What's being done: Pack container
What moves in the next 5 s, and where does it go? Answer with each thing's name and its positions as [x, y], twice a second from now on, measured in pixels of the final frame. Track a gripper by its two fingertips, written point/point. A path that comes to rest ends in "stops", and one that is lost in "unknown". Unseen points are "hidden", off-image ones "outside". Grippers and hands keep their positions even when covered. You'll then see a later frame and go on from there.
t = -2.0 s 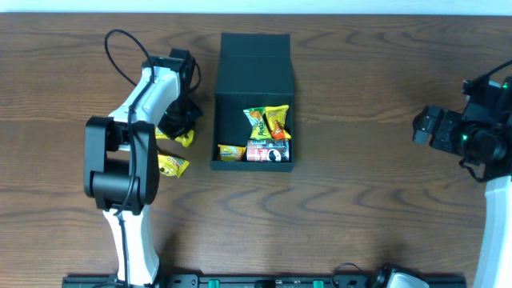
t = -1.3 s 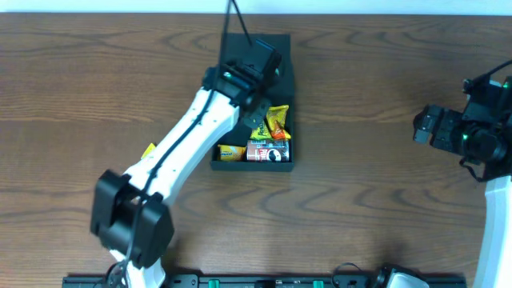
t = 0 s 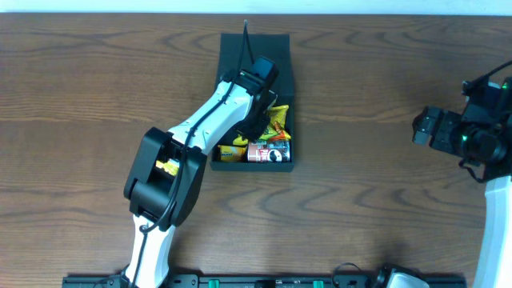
yellow snack packet: [166, 162] hidden [166, 162] [166, 162] [166, 162] [166, 162] [166, 164] hidden [232, 122] [233, 127] [234, 127]
robot's left gripper: [240, 127]/[254, 138] [241, 123]/[251, 132] [181, 106]/[182, 106] [143, 153]/[160, 148] [156, 168]/[177, 158] [162, 159]/[174, 153] [168, 166]/[168, 166] [188, 94]/[189, 94] [230, 117]/[230, 117] [231, 130]/[232, 131] [236, 124]/[236, 124]

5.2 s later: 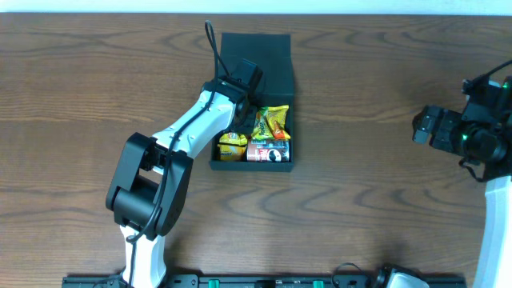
robot's left gripper: [229, 122]/[242, 126] [229, 109]/[244, 114] [186, 47]/[227, 60] [143, 60]/[190, 73] [70, 91]/[137, 100] [54, 141]/[122, 142] [58, 165]/[124, 167] [27, 185]/[88, 165] [91, 191]/[135, 178] [104, 195]/[144, 183] [107, 196]/[147, 185]

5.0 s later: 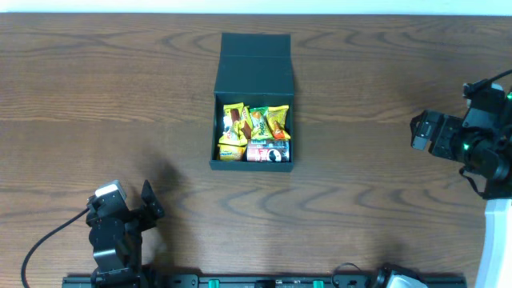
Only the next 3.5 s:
robot's right gripper: [411, 121]/[457, 132] [411, 121]/[457, 132] [417, 120]/[470, 128] [371, 190]/[422, 179] [354, 196]/[397, 187] [348, 204]/[388, 196] stops

